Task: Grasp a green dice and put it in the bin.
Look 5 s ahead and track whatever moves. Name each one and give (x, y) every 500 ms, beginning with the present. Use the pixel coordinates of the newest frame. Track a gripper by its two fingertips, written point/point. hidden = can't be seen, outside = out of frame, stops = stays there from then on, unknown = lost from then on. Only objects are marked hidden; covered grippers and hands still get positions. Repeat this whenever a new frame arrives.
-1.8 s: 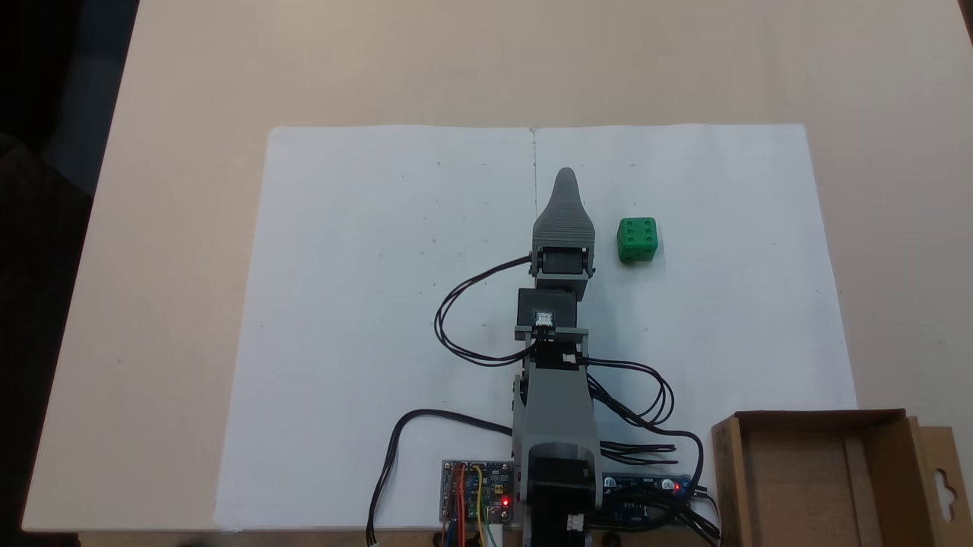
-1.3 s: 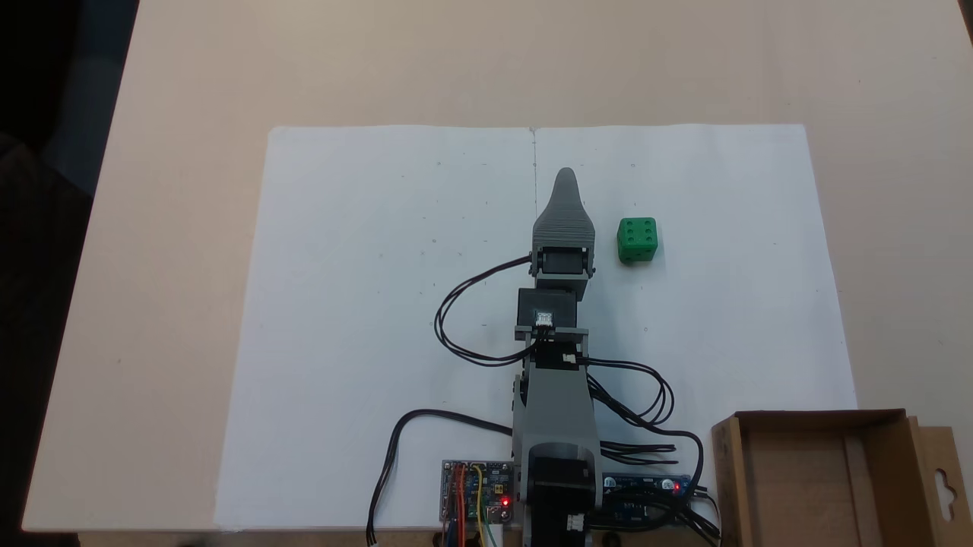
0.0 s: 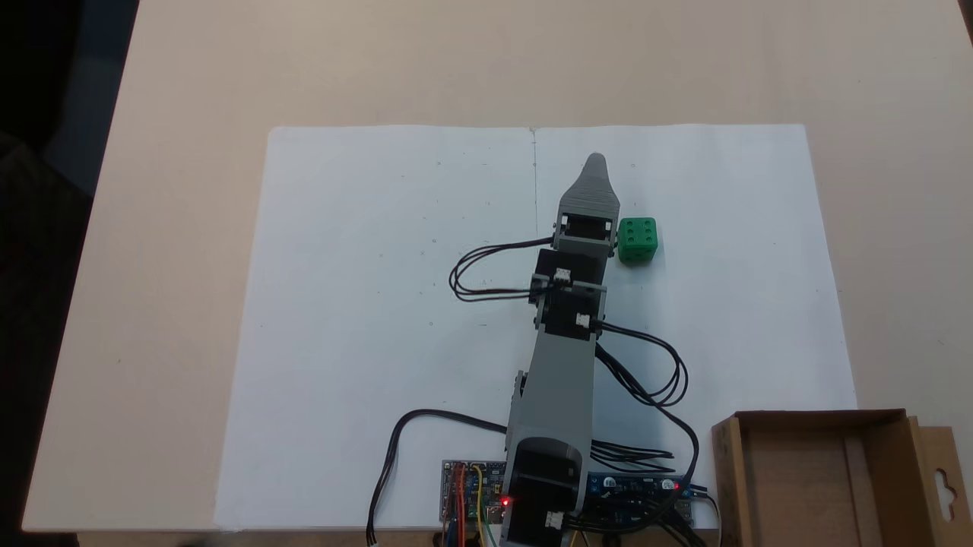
gripper: (595, 152)/(583, 193) (600, 103)/(586, 158) (572, 192)/(573, 245) (610, 182)/(612, 232) (625, 195)/(625, 243) (632, 189)/(631, 237) (638, 200)/(636, 245) (636, 205)/(634, 249) (637, 204)/(635, 247) (637, 207)/(635, 247) (635, 216)/(634, 249)

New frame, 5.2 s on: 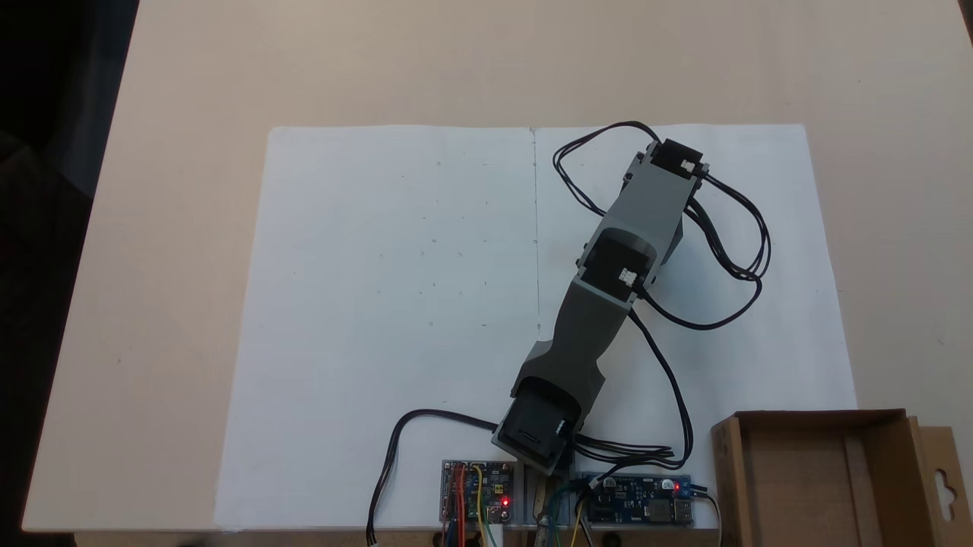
green dice: hidden hidden hidden hidden hidden hidden (844, 487) (842, 530) stops
gripper: (635, 221)/(634, 249) (645, 219)/(643, 241) (729, 184)/(712, 208) (846, 237)/(816, 253) (965, 410)/(923, 409) (910, 478)/(870, 469) (916, 488)/(848, 470) (965, 427)/(884, 419) (916, 115)/(849, 155) (683, 59)/(649, 112) (591, 161)/(571, 211)

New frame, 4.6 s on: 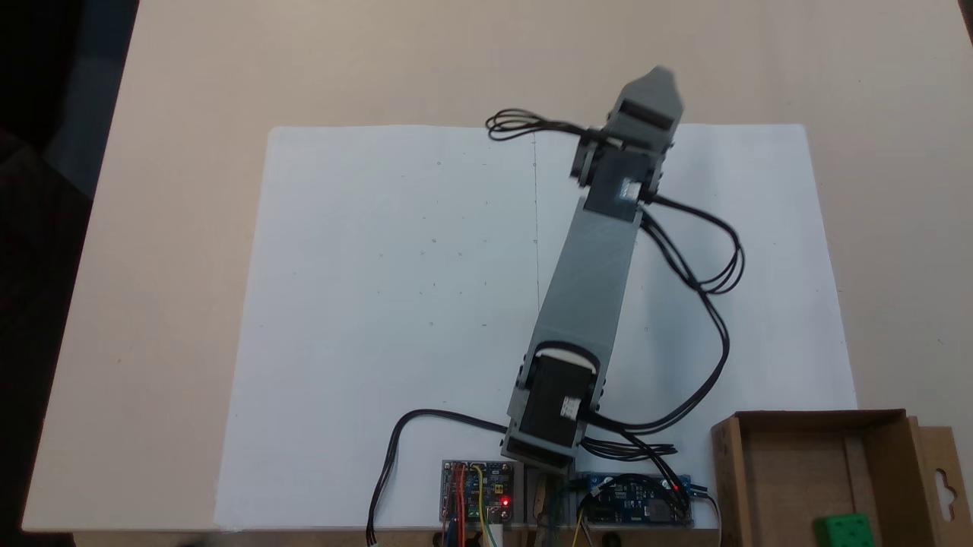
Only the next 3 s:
gripper: (656, 73)/(627, 127) (575, 173)/(559, 222) (552, 195)/(542, 239) (547, 189)/(544, 225) (549, 182)/(546, 212) stops

